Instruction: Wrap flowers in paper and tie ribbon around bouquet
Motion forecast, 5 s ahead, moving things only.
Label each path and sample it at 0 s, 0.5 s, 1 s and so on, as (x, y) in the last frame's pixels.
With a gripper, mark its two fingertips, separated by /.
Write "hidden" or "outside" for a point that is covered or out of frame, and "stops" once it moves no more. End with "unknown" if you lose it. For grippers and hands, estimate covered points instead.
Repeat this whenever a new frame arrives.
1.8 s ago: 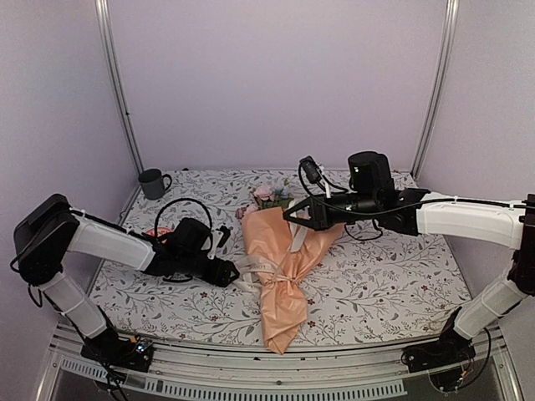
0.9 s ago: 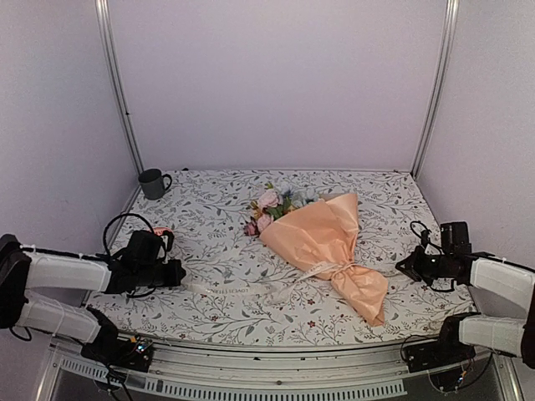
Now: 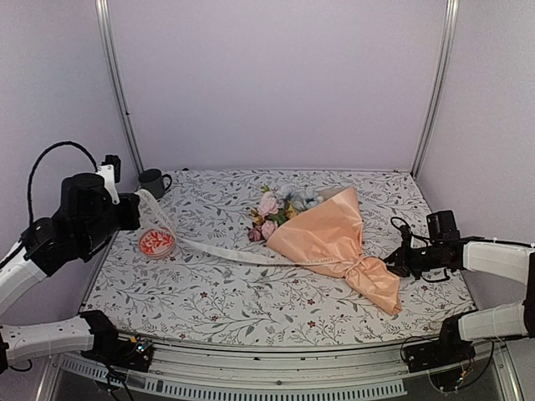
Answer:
flower bouquet in peach paper: (324, 238) (323, 241) (323, 240) (322, 239) (318, 231) (312, 246) (307, 261) (305, 265) stops
cream printed ribbon: (226, 253) (236, 245) (227, 246) (261, 273) (286, 255) (294, 253) (302, 251) (303, 259) (302, 270) (301, 275) (299, 279)
robot's left gripper: (138, 199)/(138, 199) (111, 198)/(111, 198) (83, 206)/(83, 206) (151, 189)/(151, 189) (238, 191)/(238, 191) (247, 239)/(264, 262) (280, 243)/(288, 272) (304, 256)/(308, 269) (304, 260)/(304, 260) (302, 261)/(302, 261) (298, 269)/(298, 269)
robot's right gripper: (381, 264)/(381, 265) (398, 227)/(398, 227) (409, 263)/(410, 263) (382, 206)/(383, 206) (318, 206)/(318, 206) (296, 218)/(296, 217) (293, 218)/(293, 218) (293, 226)/(293, 226) (297, 240)/(300, 238) (315, 285)/(319, 283) (312, 271)/(314, 268)

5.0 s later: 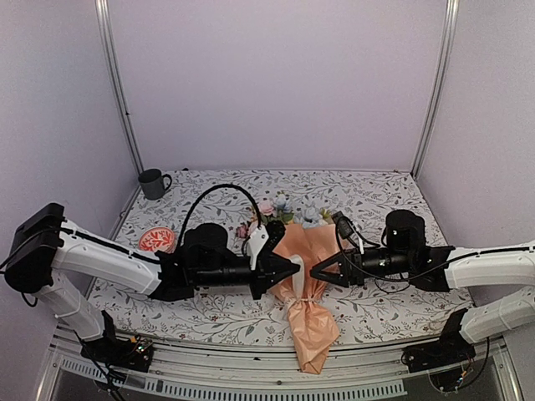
flower bouquet in peach paper: (302, 267) (301, 267) (301, 267) (299, 267) (303, 263) (308, 260) (311, 257) (310, 255) (313, 255) (315, 256) (295, 274)
cream printed ribbon: (298, 280) (298, 280) (290, 284) (289, 286) (262, 285) (204, 268) (184, 232) (175, 233) (213, 276) (283, 287) (279, 313)
robot's left gripper: (299, 269)/(299, 269) (300, 271)/(300, 271) (256, 290)/(270, 311) (248, 302)/(256, 312) (181, 249)/(181, 249) (76, 169)/(76, 169) (44, 143)/(44, 143) (25, 153)/(25, 153) (103, 142)/(103, 142) (271, 272)/(271, 272) (258, 297)/(261, 330)
robot's right gripper: (311, 274)/(313, 271) (295, 291)/(295, 290) (294, 286)/(295, 286) (294, 283)/(294, 283) (315, 282)/(315, 282) (348, 292)/(348, 292) (351, 294)/(352, 295) (353, 295)/(353, 296) (352, 284)/(352, 284) (324, 273)/(324, 273) (300, 284)/(300, 284)

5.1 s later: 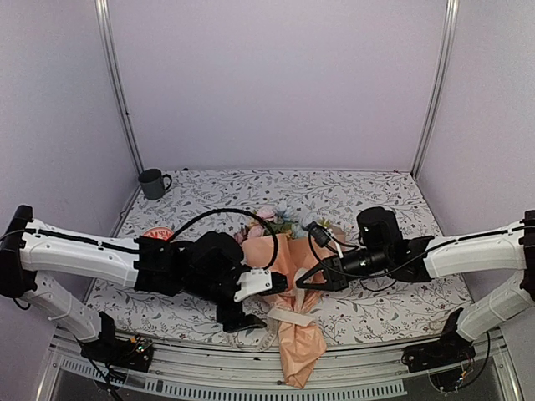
robot's left gripper: (262, 294)/(265, 327) (282, 264)/(288, 299) (295, 283)/(296, 306) (299, 295)/(299, 295) (283, 277)/(286, 308) (299, 279)/(301, 299) (300, 293)/(300, 293) (298, 286)/(298, 286) (297, 285)/(297, 285) stops
robot's right gripper: (298, 284)/(298, 284) (291, 285)/(292, 284) (290, 285)/(290, 283) (290, 285)/(290, 284) (292, 285)/(291, 285) (291, 284)/(291, 284) (291, 282)/(291, 280) (306, 282)/(310, 278) (292, 338)/(301, 332) (291, 333)/(291, 333) (306, 311)/(307, 311)

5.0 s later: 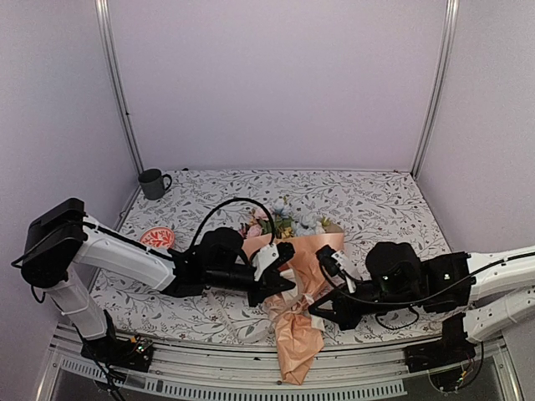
cream printed ribbon: (273, 312) (362, 256) (389, 254) (362, 270) (336, 238) (310, 215) (283, 243) (257, 270) (252, 291) (287, 307) (283, 307)
robot's left gripper: (293, 285)/(293, 285) (292, 280)/(292, 280) (289, 278)/(289, 278) (288, 276)/(288, 276) (298, 292)/(298, 292) (302, 295)/(302, 295) (304, 300)/(304, 300) (308, 306)/(308, 306) (307, 303)/(307, 303) (305, 303)/(305, 303) (296, 301)/(296, 301)
robot's right gripper: (311, 306)/(311, 306) (461, 133)/(461, 133) outside (475, 83)/(476, 83) (283, 106)/(284, 105) (272, 86)/(272, 86) (239, 65)/(239, 65) (155, 165)/(155, 165) (118, 210)/(132, 203) (132, 232)/(165, 212) (298, 178)/(312, 170)

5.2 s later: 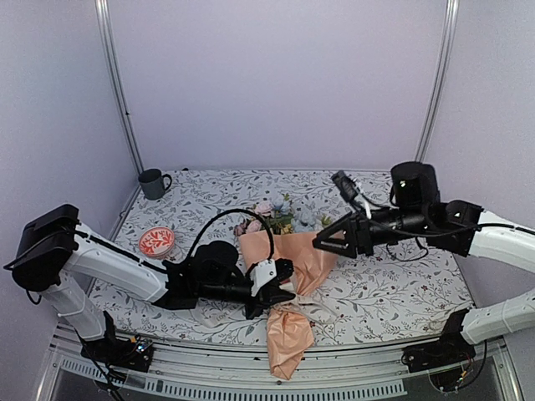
cream printed ribbon: (278, 307) (278, 307) (277, 306) (271, 300) (267, 298) (277, 296) (321, 318) (332, 323) (330, 320) (326, 317) (311, 314)
robot's left gripper: (293, 296)/(293, 296) (293, 298)/(293, 298) (290, 291)/(292, 302) (231, 258)/(251, 276) (175, 294)/(197, 297) (213, 280)/(213, 280) (364, 302)/(364, 302) (402, 337)/(402, 337) (395, 317)/(395, 317) (364, 291)/(364, 333) (258, 252)/(275, 280)
robot's right gripper: (314, 244)/(318, 238) (287, 293)/(289, 286) (283, 291)/(283, 291) (284, 285)/(284, 285) (282, 281)/(282, 281) (285, 274)/(285, 274) (280, 255)/(280, 255) (277, 253)/(277, 253) (277, 254)/(277, 254) (275, 256)/(276, 256) (271, 259)/(271, 258)

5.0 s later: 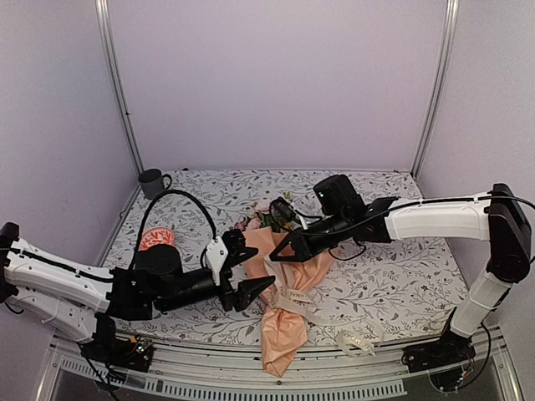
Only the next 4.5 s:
robot's left gripper: (258, 252)/(275, 280) (254, 259)/(274, 282) (275, 267)/(280, 273) (278, 273)/(278, 273) (277, 280)/(277, 280) (277, 280)/(277, 280) (276, 281)/(276, 281) (269, 279)/(269, 279) (255, 283)/(260, 288) (240, 272)/(253, 293)
robot's right gripper: (271, 259)/(271, 258) (268, 261)/(268, 261) (269, 264)/(269, 264) (275, 265)/(279, 265) (297, 288)/(300, 287) (305, 301)/(312, 299) (302, 299)/(305, 298) (303, 300)/(303, 300) (301, 300)/(301, 300) (299, 304)/(299, 304)

